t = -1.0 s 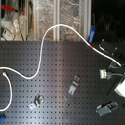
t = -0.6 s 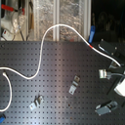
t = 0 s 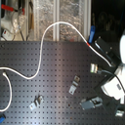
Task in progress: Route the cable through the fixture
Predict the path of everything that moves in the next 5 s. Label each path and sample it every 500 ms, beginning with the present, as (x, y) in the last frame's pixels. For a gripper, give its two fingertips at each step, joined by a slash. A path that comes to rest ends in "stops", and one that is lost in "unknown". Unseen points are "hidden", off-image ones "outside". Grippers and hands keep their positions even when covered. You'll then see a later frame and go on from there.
white cable with red mark: (47, 56) (45, 55) (44, 54) (44, 54) (44, 54) (45, 54) (45, 55) stops
robot's right gripper: (110, 71)/(111, 70) (102, 72)/(103, 72) (91, 67)/(92, 67) (92, 66)/(93, 66) (97, 64)/(98, 63) (99, 67)/(100, 66) (104, 70)/(105, 69) (107, 73)/(107, 71) (107, 71)/(107, 69) (107, 71)/(107, 69) (103, 69)/(103, 68)

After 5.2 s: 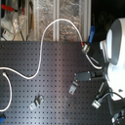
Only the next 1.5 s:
robot's right gripper: (102, 68)/(101, 67) (101, 68)/(101, 66) (101, 67)/(101, 66) (97, 70)/(96, 69)

